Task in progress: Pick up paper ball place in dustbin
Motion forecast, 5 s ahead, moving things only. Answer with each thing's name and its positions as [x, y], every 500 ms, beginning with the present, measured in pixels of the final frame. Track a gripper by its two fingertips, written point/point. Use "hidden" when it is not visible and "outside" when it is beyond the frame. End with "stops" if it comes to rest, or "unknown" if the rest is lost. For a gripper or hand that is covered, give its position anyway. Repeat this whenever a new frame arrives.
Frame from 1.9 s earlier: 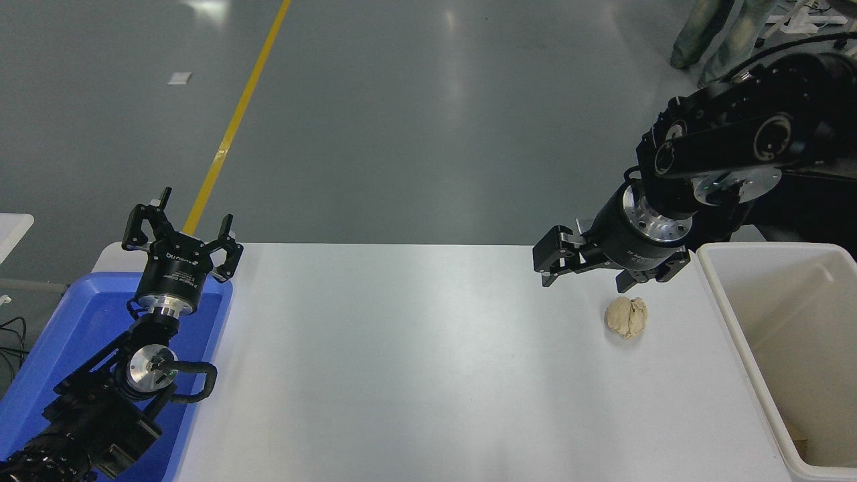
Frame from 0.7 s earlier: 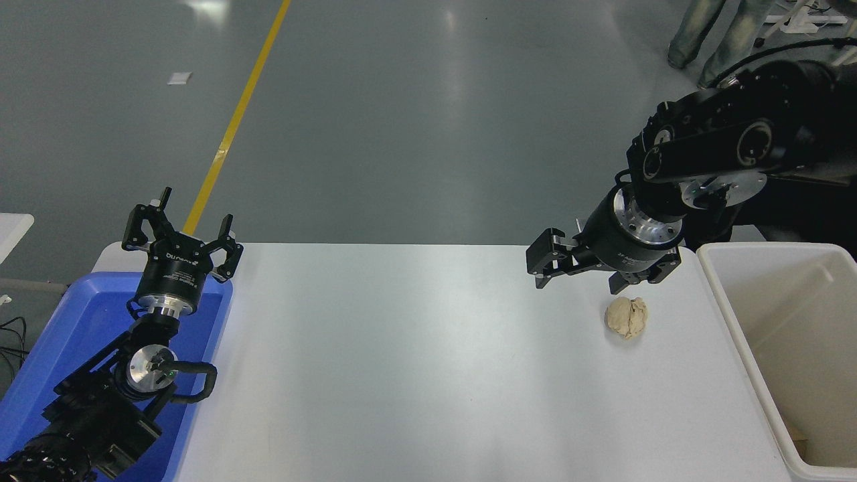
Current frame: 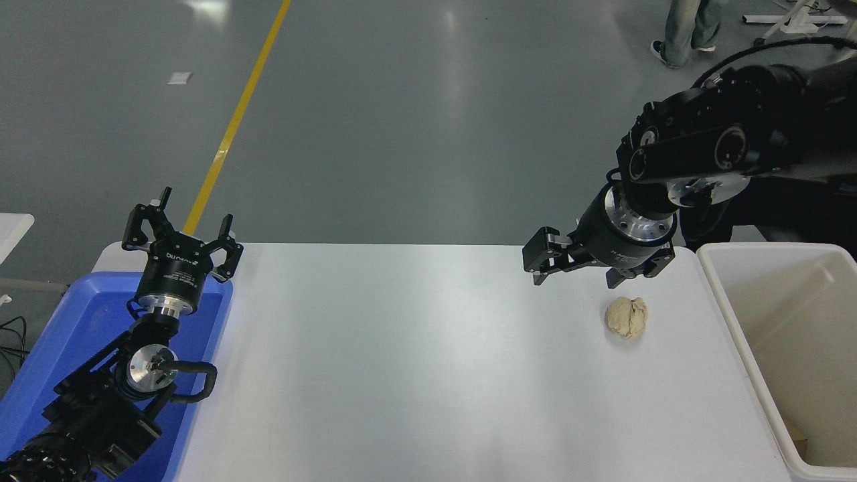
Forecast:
crumpled paper ball: [627, 317] [627, 317] [627, 317] [627, 317] [627, 317] [627, 317] [627, 317] [626, 317] [627, 313] [643, 287] [667, 230]
robot's right gripper: [546, 277]/[613, 280] [550, 272]/[616, 278] [562, 259]/[626, 267] [616, 211]/[675, 219] [626, 249]/[679, 263] [620, 282]/[670, 301] [612, 298]/[659, 321] [613, 304]/[650, 319] [624, 319]/[624, 319] [644, 294]/[644, 294] [681, 228]/[681, 228]

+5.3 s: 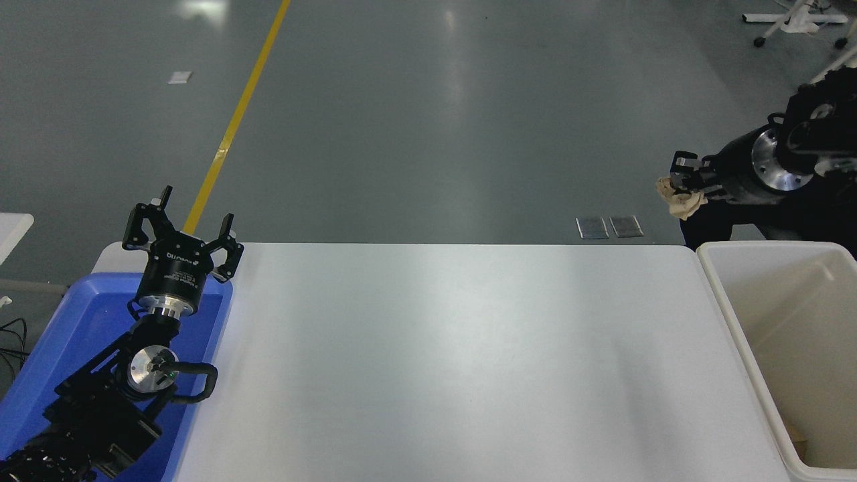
crumpled paper ball: [682, 197] [684, 165] [716, 158] [803, 171] hidden hidden hidden hidden hidden hidden hidden
robot's right gripper: [689, 200]/[689, 200] [696, 155]/[696, 155] [715, 152]/[715, 152] [812, 168]/[812, 168] outside outside outside outside outside [809, 214]/[850, 257] [694, 159]/[742, 192]

